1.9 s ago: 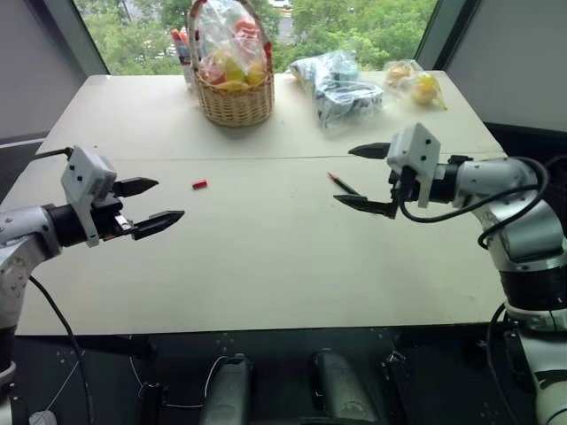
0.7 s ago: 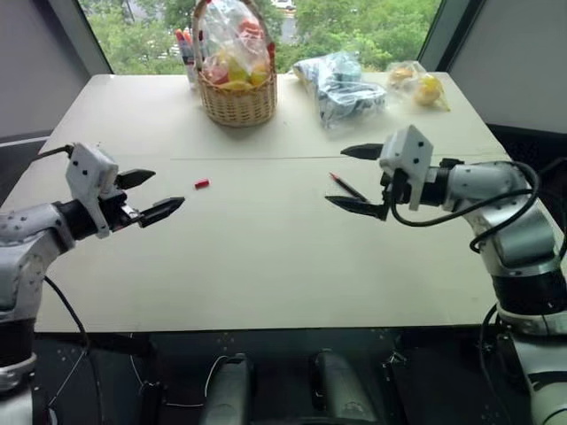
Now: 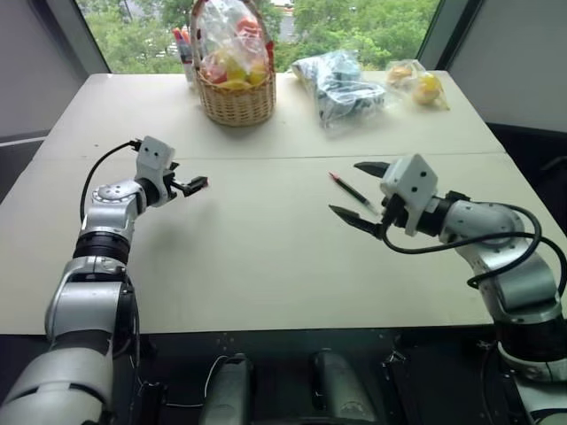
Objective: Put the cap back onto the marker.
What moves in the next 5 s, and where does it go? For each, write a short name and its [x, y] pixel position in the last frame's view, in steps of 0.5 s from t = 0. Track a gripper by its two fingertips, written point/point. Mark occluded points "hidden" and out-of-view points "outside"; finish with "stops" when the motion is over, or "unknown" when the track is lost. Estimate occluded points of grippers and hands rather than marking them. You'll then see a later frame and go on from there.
red marker cap: [202, 184] [202, 184] [210, 182] [219, 182] [233, 184] [241, 184] [244, 183] [244, 184] [244, 187] [235, 190] [225, 193]
black marker with red tip: [354, 194] [354, 194] [361, 195] [364, 196] [365, 196] [367, 197] [369, 197] [364, 196] [357, 194] stops
left gripper: [179, 165]/[207, 178] [187, 174]/[215, 188] [197, 176]/[225, 186] [213, 177]/[238, 185] [225, 180]/[243, 186] [235, 180]/[249, 186] [239, 180]/[253, 186] [243, 182]/[249, 185] [244, 184]/[249, 188] [234, 188]/[240, 192] [225, 191]/[231, 196]
right gripper: [353, 165]/[328, 205] [377, 167]/[346, 206] [390, 166]/[359, 206] [404, 163]/[370, 204] [410, 164]/[375, 204] [413, 164]/[378, 205] [412, 166]/[378, 206] [410, 169]/[376, 207] [395, 177]/[364, 205] [380, 178]/[353, 201] [365, 180]/[341, 197]

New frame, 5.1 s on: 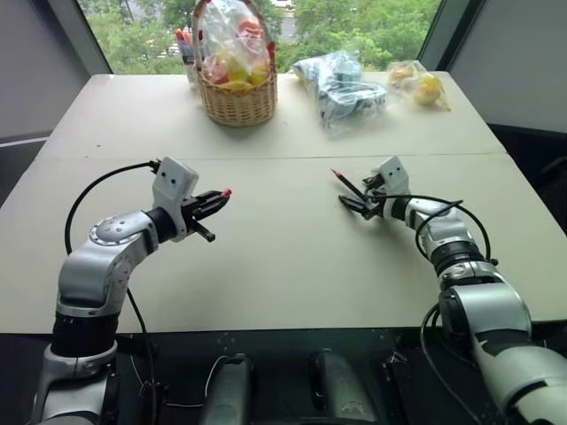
red marker cap: [223, 194] [233, 200] [245, 208] [256, 210] [262, 205] [267, 203] [270, 208] [268, 209] [271, 211] [274, 213] [274, 216]
black marker with red tip: [354, 189] [347, 188] [337, 188] [328, 193] [322, 200] [316, 204] [314, 203] [316, 205] [314, 207] [310, 211] [306, 215]
left gripper: [223, 192]/[229, 197] [234, 197]/[239, 203] [246, 204]/[250, 211] [257, 205]/[260, 213] [265, 200]/[267, 208] [269, 198]/[271, 207] [272, 204]/[274, 212] [270, 205]/[273, 212] [272, 206]/[275, 214] [275, 208]/[277, 217] [276, 212]/[277, 220]
right gripper: [362, 181]/[338, 196] [351, 182]/[335, 195] [338, 183]/[330, 193] [325, 190]/[324, 197] [321, 197]/[320, 204] [316, 199]/[315, 208] [314, 199]/[312, 208] [317, 200]/[315, 208] [314, 203]/[313, 212] [310, 207]/[310, 215] [307, 212]/[306, 220]

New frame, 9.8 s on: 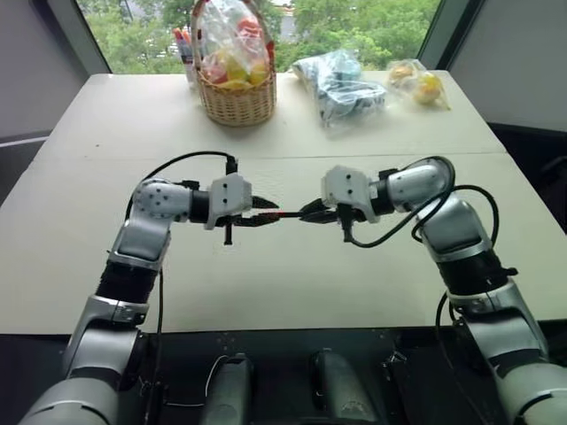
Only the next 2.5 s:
red marker cap: [269, 215] [274, 227] [317, 165] [431, 184] [442, 189] [437, 195]
black marker with red tip: [299, 214] [304, 223] [343, 178] [447, 204] [456, 210] [452, 217]
left gripper: [279, 206]/[280, 219] [252, 182]/[263, 227] [237, 174]/[260, 208] [265, 167]/[287, 199] [275, 165]/[296, 197] [285, 183]/[300, 219]
right gripper: [299, 211]/[299, 219] [304, 220]/[303, 228] [346, 175]/[341, 182] [447, 199]/[441, 205] [455, 203]/[449, 208] [450, 205]/[443, 218]

